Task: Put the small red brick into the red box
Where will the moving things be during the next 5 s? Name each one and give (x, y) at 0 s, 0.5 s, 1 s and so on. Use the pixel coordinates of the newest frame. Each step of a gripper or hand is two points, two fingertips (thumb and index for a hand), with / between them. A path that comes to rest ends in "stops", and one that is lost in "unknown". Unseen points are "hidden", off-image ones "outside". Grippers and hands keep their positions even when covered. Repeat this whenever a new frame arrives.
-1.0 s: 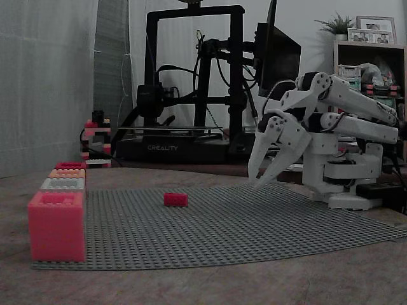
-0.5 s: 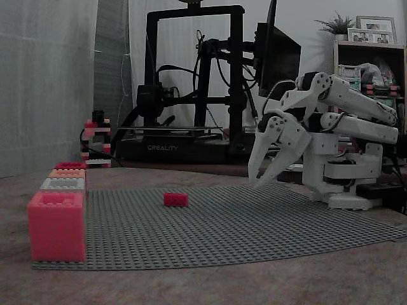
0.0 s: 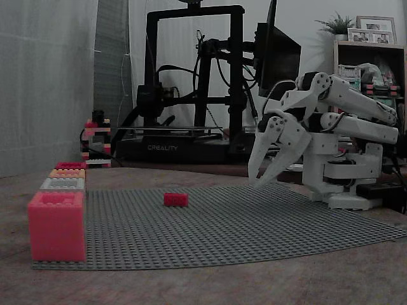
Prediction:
small red brick: (176, 200) (176, 200) (176, 200) (176, 200) (176, 200) (176, 200) (176, 200) (176, 200) (176, 200) (164, 188) (113, 147)
human hand on the right: outside outside outside outside (374, 96)/(370, 100) (371, 95)/(368, 99) (369, 95)/(365, 99) (368, 95)/(364, 99) (368, 95)/(364, 99) (367, 95)/(363, 100) (362, 96)/(359, 102)
human hand on the left: outside outside outside outside (340, 117)/(336, 124) (339, 120)/(335, 126) (339, 123)/(334, 129) (339, 125)/(334, 131) (339, 127)/(335, 132) (340, 128)/(335, 133) outside
gripper: (255, 187)/(255, 187) (255, 187)/(255, 187) (248, 171)/(248, 171) (222, 148)/(222, 148) (176, 168)/(173, 167) (181, 185)/(172, 185) (180, 193)/(170, 194) (174, 198)/(164, 198) (177, 201)/(170, 202) (174, 201)/(172, 201) (111, 142)/(107, 140)

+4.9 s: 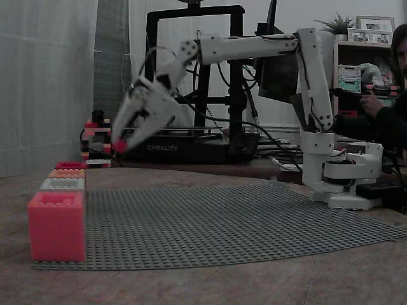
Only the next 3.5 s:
small red brick: (120, 147) (87, 146) (76, 151) hidden hidden hidden hidden hidden
human hand on the right: (363, 96)/(360, 101) (357, 98)/(353, 104) (357, 96)/(351, 106) (360, 95)/(356, 101) (382, 100)/(377, 105) (389, 114)/(387, 119) (393, 120)/(391, 125) (397, 122)/(396, 128)
gripper: (122, 153)/(118, 151) (86, 148)/(84, 145) (76, 157)/(73, 153) (76, 159)/(74, 156) (127, 132)/(127, 132) (219, 182)/(219, 182) (249, 182)/(249, 182) (250, 181)/(250, 181)

